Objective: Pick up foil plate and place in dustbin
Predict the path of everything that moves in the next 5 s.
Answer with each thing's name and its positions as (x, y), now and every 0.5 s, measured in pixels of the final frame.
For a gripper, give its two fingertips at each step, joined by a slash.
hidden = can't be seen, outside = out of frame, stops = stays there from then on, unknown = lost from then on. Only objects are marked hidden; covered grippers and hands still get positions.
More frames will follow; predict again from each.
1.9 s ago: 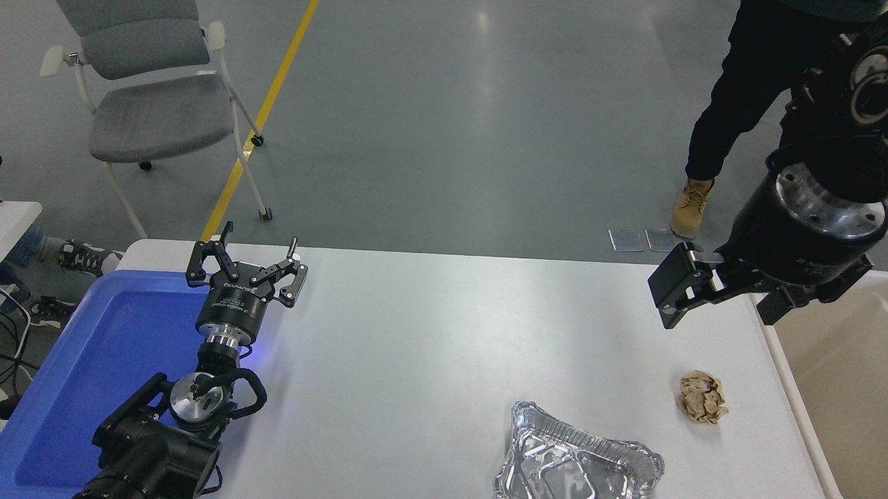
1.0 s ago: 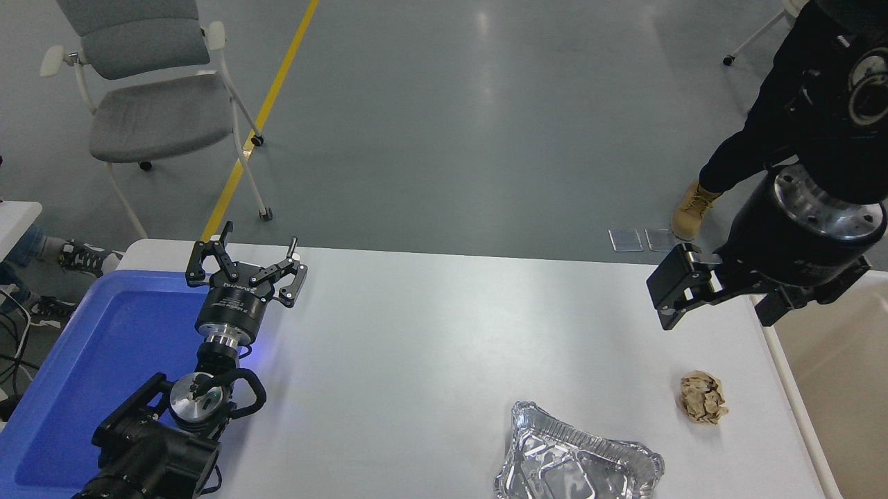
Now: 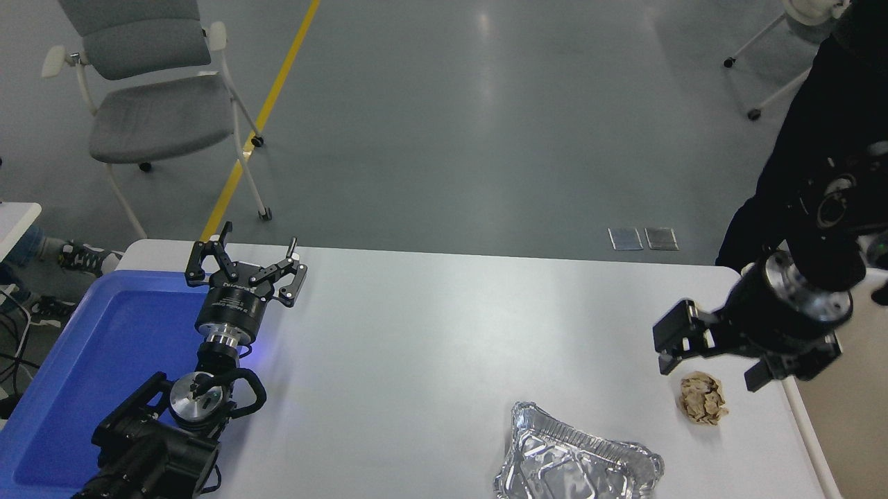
aluminium foil tray: (576, 467) (576, 467) (576, 467) (576, 467) (576, 467) (583, 471) (618, 389) (659, 310) (706, 231) (790, 169) (887, 190)
robot's right gripper: (673, 372)/(753, 387) (674, 460)/(748, 487) (640, 491)/outside (615, 498)/outside outside outside (677, 439)/(677, 439) (740, 310)/(740, 310) (805, 252)/(805, 252) outside outside

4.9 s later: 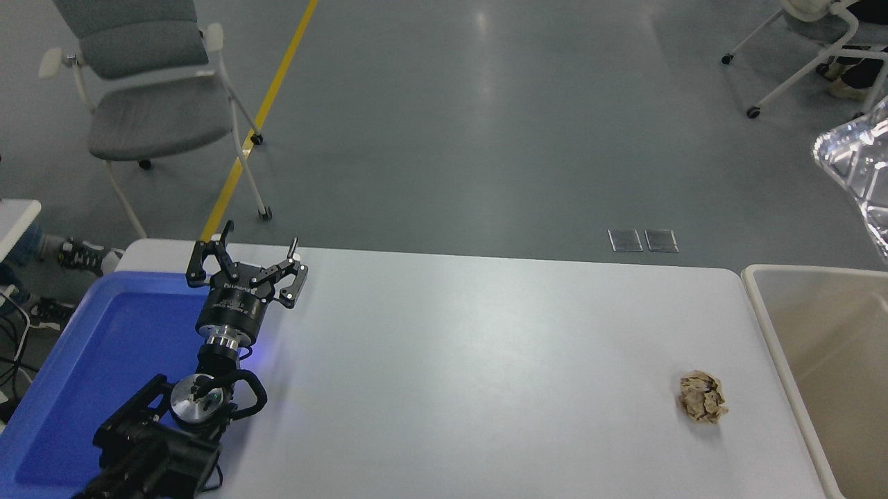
aluminium foil tray: (887, 176) (887, 248) (887, 306) (887, 312) (875, 337) hidden hidden hidden hidden hidden hidden
robot's right gripper: outside outside outside outside outside outside outside outside outside (811, 173)/(871, 205) (695, 213)/(765, 214)

